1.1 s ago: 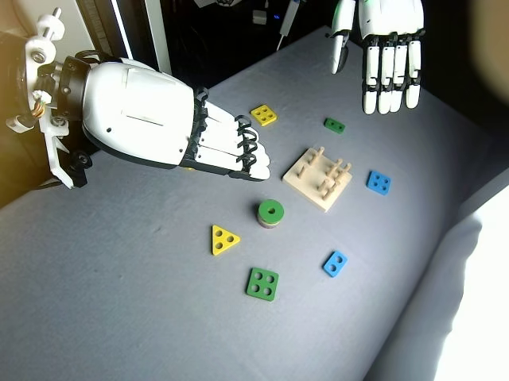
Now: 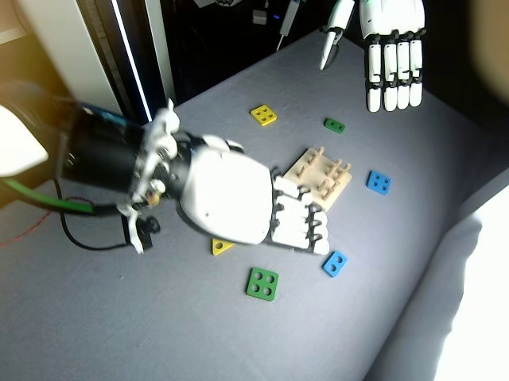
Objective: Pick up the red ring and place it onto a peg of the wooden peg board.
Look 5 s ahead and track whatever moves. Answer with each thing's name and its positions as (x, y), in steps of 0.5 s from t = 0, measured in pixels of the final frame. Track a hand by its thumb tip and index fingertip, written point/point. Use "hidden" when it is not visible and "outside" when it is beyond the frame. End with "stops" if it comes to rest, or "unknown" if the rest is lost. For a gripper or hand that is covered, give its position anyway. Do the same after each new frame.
green-topped ring stack with red ring: hidden hidden hidden hidden hidden hidden hidden hidden hidden (285, 194) (294, 186)
left robot hand: (253, 181)/(309, 206) (258, 201)/(302, 221) (262, 205)/(300, 217) (262, 207)/(295, 216) (260, 207)/(290, 214) (259, 207)/(286, 213) (259, 208)/(284, 213) (259, 208)/(283, 213) (259, 208)/(283, 213) (269, 197)/(294, 201) (283, 180)/(308, 184)

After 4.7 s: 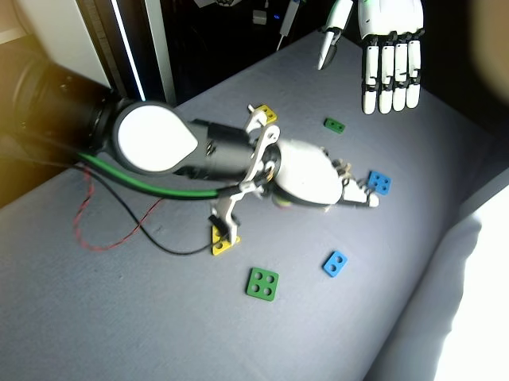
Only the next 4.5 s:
green-topped ring stack with red ring: (285, 194) (301, 181) (312, 169) (307, 167) (304, 167) (301, 168) (299, 171) hidden hidden (298, 171)
left robot hand: (274, 188)/(298, 193) (290, 174)/(314, 179) (301, 163)/(326, 167) (296, 161)/(321, 165) (293, 162)/(319, 166) (291, 162)/(317, 167) (293, 156)/(332, 159) (285, 155)/(331, 160) (258, 153)/(307, 161) (225, 148)/(277, 157)

